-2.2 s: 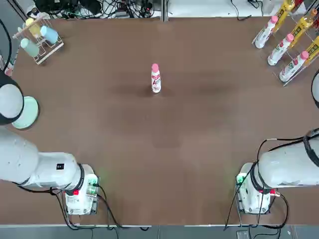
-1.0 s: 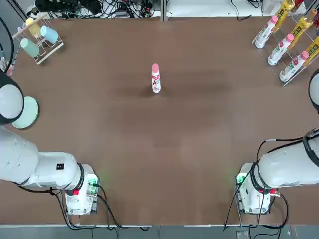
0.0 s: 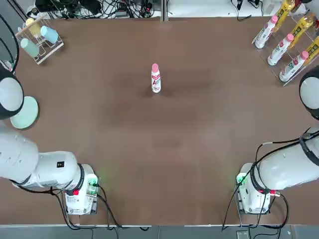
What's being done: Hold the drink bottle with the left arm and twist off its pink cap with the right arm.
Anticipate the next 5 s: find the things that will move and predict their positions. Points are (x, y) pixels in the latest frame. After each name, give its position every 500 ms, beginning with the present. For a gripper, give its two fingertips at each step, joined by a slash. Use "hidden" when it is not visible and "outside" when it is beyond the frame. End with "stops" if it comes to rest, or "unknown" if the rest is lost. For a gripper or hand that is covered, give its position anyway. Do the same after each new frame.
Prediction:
left gripper: outside (68, 17)/(74, 2) (89, 23)/(95, 7) (107, 34)/(114, 17) (124, 46)/(130, 28) (128, 49)/(133, 31) (130, 50)/(134, 32) (134, 50)/(137, 32) (139, 57)/(141, 39) (142, 67)/(144, 48) (144, 74)/(145, 56)
right gripper: (239, 9)/(256, 3) (232, 15)/(249, 9) (225, 22)/(241, 16) (211, 28)/(226, 22) (194, 34)/(209, 27) (177, 49)/(191, 40) (163, 62)/(176, 52) (157, 63)/(170, 54) (153, 65)/(166, 57) (151, 65)/(164, 58) (150, 65)/(163, 59)

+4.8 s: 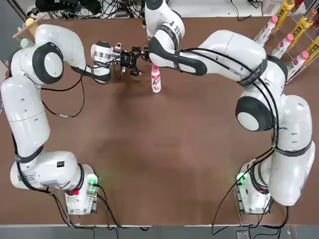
left gripper: (144, 73)/(145, 54) (144, 76)/(146, 58) (145, 79)/(146, 61) (146, 81)/(148, 63) (149, 82)/(150, 65) (149, 85)/(151, 67) (151, 86)/(152, 69) (153, 87)/(153, 70) (154, 88)/(155, 70) (156, 88)/(156, 71) (157, 88)/(157, 72)

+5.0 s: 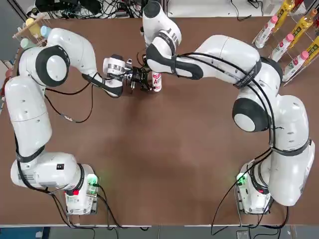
right gripper: (148, 69)/(162, 64) (149, 68)/(162, 64) (151, 67)/(161, 63) (153, 66)/(160, 64) (153, 65)/(160, 63) (153, 65)/(160, 62) (154, 66)/(159, 61) (154, 66)/(159, 61) (155, 66)/(158, 60) stops

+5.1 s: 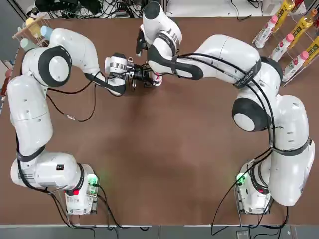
right gripper: (157, 65)/(157, 59) (158, 64)/(156, 58) (158, 63)/(155, 58) (158, 63)/(154, 58) (159, 62)/(154, 58) (160, 61)/(154, 57) (161, 61)/(153, 56) (165, 60)/(154, 54) (170, 56)/(159, 48) (172, 50)/(167, 40) (169, 47)/(174, 36)

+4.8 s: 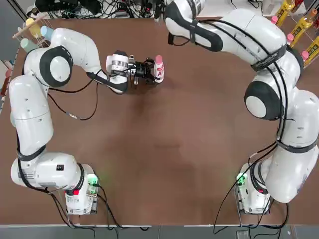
right gripper: (172, 44)/(174, 33) (163, 50)/(174, 41) (160, 50)/(172, 42) (157, 49)/(170, 42) (155, 50)/(168, 44) (153, 55)/(167, 49) (153, 57)/(166, 52) (153, 58)/(165, 53) (154, 58)/(163, 54) stops

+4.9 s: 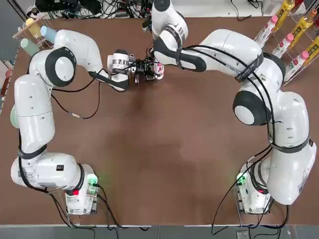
right gripper: (156, 56)/(162, 53) (156, 57)/(161, 53) (156, 57)/(161, 52) (157, 57)/(160, 52) (157, 56)/(160, 51) (158, 56)/(159, 50) (159, 56)/(158, 50) (160, 56)/(158, 49) (162, 57)/(159, 47) (161, 56)/(164, 44) (158, 53)/(168, 44)

